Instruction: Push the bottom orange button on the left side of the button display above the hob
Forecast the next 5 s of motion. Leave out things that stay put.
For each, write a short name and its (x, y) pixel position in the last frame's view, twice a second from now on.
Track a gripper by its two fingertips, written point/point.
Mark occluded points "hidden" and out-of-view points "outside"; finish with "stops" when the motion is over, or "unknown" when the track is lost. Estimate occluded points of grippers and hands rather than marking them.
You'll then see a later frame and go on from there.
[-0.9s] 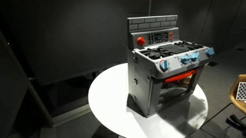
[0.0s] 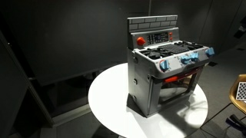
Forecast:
black robot gripper: (236, 37)/(244, 37) (213, 33)/(230, 32) (195, 33)/(212, 33) (183, 35)/(199, 36) (175, 37)/(191, 37) (172, 39)/(187, 39) (171, 39)/(186, 39) (173, 39)/(189, 39) (184, 37)/(200, 36) (199, 33)/(216, 31) (209, 31)/(226, 27)

